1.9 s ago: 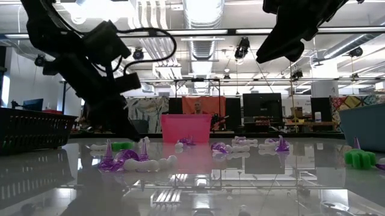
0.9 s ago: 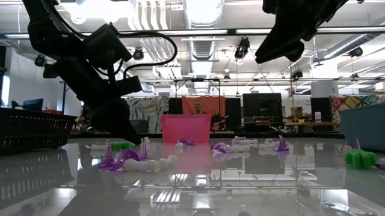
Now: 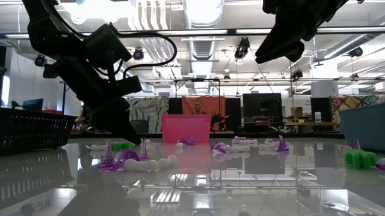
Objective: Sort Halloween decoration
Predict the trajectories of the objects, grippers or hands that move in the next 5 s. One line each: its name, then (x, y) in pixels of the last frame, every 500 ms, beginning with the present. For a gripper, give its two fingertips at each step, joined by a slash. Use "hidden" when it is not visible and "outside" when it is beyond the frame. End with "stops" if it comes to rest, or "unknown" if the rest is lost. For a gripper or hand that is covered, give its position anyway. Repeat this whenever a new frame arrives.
white toy bone: (141, 143) (141, 138) (152, 95) hidden hidden hidden hidden hidden hidden hidden hidden
robot's left gripper: (136, 145)/(136, 146) (136, 137)/(136, 137) (152, 93)/(152, 93) (176, 87)/(176, 87) (183, 104)/(183, 104) (183, 103)/(184, 103) (183, 90)/(185, 90) (179, 46)/(180, 42) (158, 25)/(158, 21) (153, 27)/(154, 23) (153, 26)/(153, 23)
robot's right gripper: (257, 57)/(257, 61) (257, 57)/(257, 61) (257, 57)/(257, 61) (255, 55)/(255, 59) (254, 54)/(255, 59) (254, 54)/(255, 59) (252, 54)/(253, 59) (253, 54)/(256, 59) (268, 75)/(270, 78) (271, 95)/(275, 97) (279, 124)/(283, 124)

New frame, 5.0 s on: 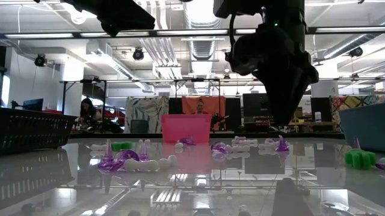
purple toy witch hat: (282, 145) (282, 145) (282, 145) (282, 145) (282, 145) (282, 145) (302, 109) (340, 68) hidden hidden hidden
robot's right gripper: (279, 124)/(283, 124) (276, 129)/(280, 129) (274, 134)/(278, 134) (273, 135)/(277, 134) (274, 143)/(277, 143) (276, 143)/(276, 143) (267, 109)/(267, 109) (338, 67)/(338, 67) outside outside outside

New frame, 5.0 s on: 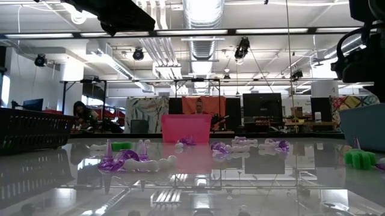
white toy bone: (179, 146) (179, 146) (179, 146) (179, 146) (179, 146) (179, 146) (179, 146) (179, 146) (179, 146) (178, 146) (178, 126)
robot's left gripper: (153, 27)/(154, 24) (153, 27)/(154, 24) (158, 44)/(160, 40) (160, 81)/(164, 76) (161, 114)/(167, 110) (165, 130)/(173, 128) (171, 126)/(180, 124) (172, 137)/(182, 135) (174, 135)/(184, 133) (176, 146)/(185, 146) (178, 146)/(179, 146)
robot's right gripper: outside outside (353, 87)/(357, 89) (306, 42)/(307, 46) (309, 51)/(309, 54) stops

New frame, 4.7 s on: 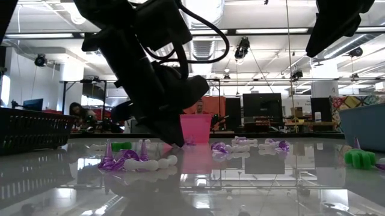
white toy bone: (178, 146) (178, 112) (178, 78) (181, 81) (189, 101) hidden hidden hidden hidden hidden hidden
robot's left gripper: (176, 147)/(179, 147) (181, 124)/(181, 124) (176, 57)/(176, 57) (180, 78)/(180, 78) (189, 98)/(189, 98) (192, 114)/(192, 114) (190, 120)/(190, 121) (191, 109)/(192, 109) (192, 51)/(193, 49) (168, 11)/(168, 7) (153, 13)/(152, 7)
robot's right gripper: (309, 52)/(309, 55) (309, 52)/(309, 55) (296, 47)/(297, 50) (282, 47)/(284, 50) (281, 48)/(282, 50) (281, 49)/(283, 51) (282, 49)/(283, 52) (276, 48)/(278, 51) (264, 57)/(267, 60) (269, 86)/(267, 86) (286, 140)/(280, 137)

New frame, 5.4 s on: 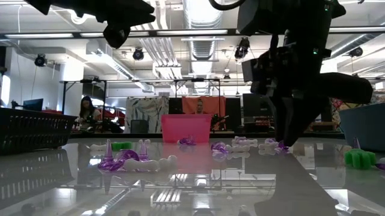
purple toy witch hat: (283, 146) (282, 145) (299, 97) hidden hidden hidden hidden hidden hidden hidden hidden
robot's left gripper: (154, 18)/(153, 12) (154, 18)/(153, 12) (154, 20)/(153, 14) (154, 22)/(153, 17) (154, 22)/(153, 17) (153, 23)/(153, 18) (154, 30)/(154, 24) (149, 73)/(147, 68) (104, 95)/(98, 93) outside outside
robot's right gripper: (285, 144)/(279, 141) (285, 141)/(284, 141) (309, 91)/(309, 91) outside outside outside outside/(383, 111) (342, 68)/(337, 73) (326, 58)/(322, 64) (325, 57)/(320, 63) (323, 55)/(317, 62)

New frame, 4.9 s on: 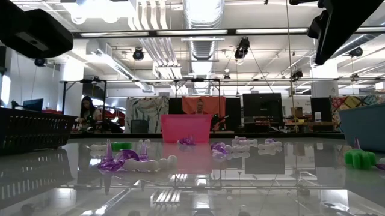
green vampire teeth: hidden hidden hidden hidden hidden hidden hidden hidden (12, 72) (26, 108) hidden
robot's left gripper: outside outside outside outside outside outside outside outside (25, 65)/(24, 65) (35, 110)/(34, 110) (32, 124)/(31, 124)
robot's right gripper: (324, 57)/(319, 63) (322, 55)/(316, 61) (315, 52)/(310, 59) (315, 52)/(309, 59) (314, 52)/(309, 59) (314, 52)/(309, 59) (314, 52)/(309, 59) (314, 52)/(309, 59) (314, 52)/(309, 59) (314, 52)/(309, 59) (311, 49)/(306, 57)

